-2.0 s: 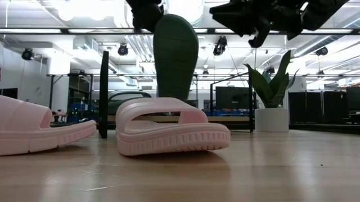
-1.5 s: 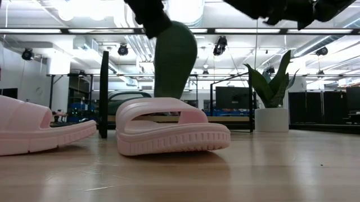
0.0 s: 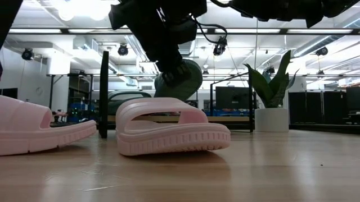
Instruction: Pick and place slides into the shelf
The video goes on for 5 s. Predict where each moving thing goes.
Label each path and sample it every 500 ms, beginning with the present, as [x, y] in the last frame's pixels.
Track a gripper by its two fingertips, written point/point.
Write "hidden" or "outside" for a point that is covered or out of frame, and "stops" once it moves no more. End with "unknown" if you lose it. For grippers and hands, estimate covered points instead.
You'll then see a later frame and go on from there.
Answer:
dark green slide: [175, 86] [174, 95] [174, 102] stops
pink slide: [31, 128] [31, 128] [31, 128] [31, 128] [31, 128] [31, 128] [31, 128] [31, 128] [33, 128] [35, 126] [40, 125]
robot's left gripper: [172, 65]/[172, 65] [166, 76]/[166, 76] [166, 87]/[168, 92] [167, 76]/[171, 80] [163, 40]/[167, 37] [112, 36]/[111, 25] [40, 33]/[4, 20] outside outside [16, 89]/outside [27, 86]/[6, 93]
robot's right gripper: [233, 4]/[230, 4] [233, 5]/[230, 5] [233, 5]/[230, 5] [233, 5]/[230, 5] [235, 6]/[232, 7] outside/[246, 1] outside stops

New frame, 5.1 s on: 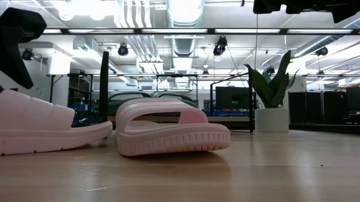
pink slide: [41, 125] [41, 125] [41, 96] [112, 19] [166, 8] [195, 41] [205, 70] [205, 85] [203, 96] [204, 101] [206, 105]
robot's left gripper: [27, 85]/[5, 92] [40, 103]/[23, 114] [35, 84]/[34, 85] outside outside [184, 31]/[184, 31] [192, 56]/[192, 56] [192, 67]/[192, 67] [188, 80]/[188, 80] [193, 86]/[194, 86] [198, 87]/[206, 92]
robot's right gripper: outside outside outside outside outside/[250, 1] outside outside/[280, 0] stops

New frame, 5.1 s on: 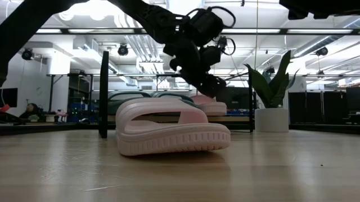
robot's left gripper: [198, 84]/[206, 90] [198, 83]/[200, 89] [196, 85]/[197, 90] [192, 88]/[194, 93] [191, 90]/[192, 96] [192, 89]/[194, 94] [192, 90]/[194, 95] [194, 92]/[194, 92] [193, 88]/[193, 88] [189, 86]/[189, 86] [184, 94]/[184, 94]

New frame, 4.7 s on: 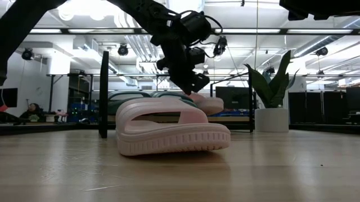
robot's left gripper: [187, 90]/[187, 90] [186, 93]/[186, 93] [189, 88]/[196, 92] [196, 41]/[201, 36] outside [140, 15]/[138, 1] [161, 40]/[164, 30] [173, 77]/[173, 79] [169, 90]/[169, 104] [167, 100]/[165, 121] [164, 101]/[164, 118]
robot's right gripper: [284, 2]/[281, 3] [284, 3]/[281, 4] [284, 3]/[281, 4] [285, 3]/[281, 4] [287, 2]/[283, 3] outside outside outside/[286, 1] [293, 2]/[286, 3] [293, 3]/[287, 4] [294, 5]/[287, 6]

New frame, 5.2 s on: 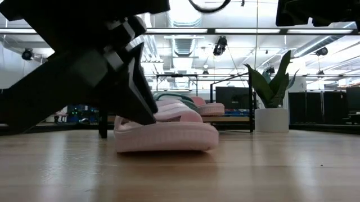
pink slide: [165, 128] [150, 107] [136, 62] [100, 70] [73, 91] [61, 107] [54, 122] [49, 131] stops
robot's left gripper: [158, 113]/[157, 120] [152, 75]/[152, 75] [142, 26]/[142, 26] [100, 47]/[100, 47] [77, 66]/[77, 66] [48, 87]/[48, 87] [29, 66]/[18, 65] [83, 61]/[55, 52] [69, 93]/[54, 93] [67, 25]/[55, 12] [94, 75]/[84, 51]
robot's right gripper: [294, 5]/[287, 6] outside outside outside [311, 7]/[281, 2] outside outside outside outside outside [283, 10]/[245, 9]

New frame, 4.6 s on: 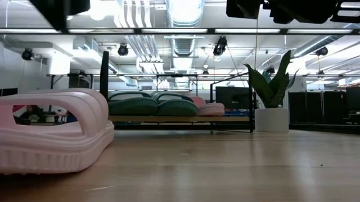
pink slide: [48, 132] [48, 132] [48, 132] [48, 132] [51, 121] [124, 74] [184, 42] [202, 22] [220, 4] [225, 2] [231, 1]
robot's left gripper: [74, 27]/[63, 9] [92, 82]/[82, 60] [84, 101]/[72, 83] [77, 104]/[62, 83] [59, 98]/[59, 97] outside [176, 21]/[176, 21] [190, 1]/[190, 1] outside outside outside
robot's right gripper: outside [284, 11]/[246, 11] [284, 12]/[246, 11] [284, 12]/[246, 11] outside outside outside outside outside outside outside

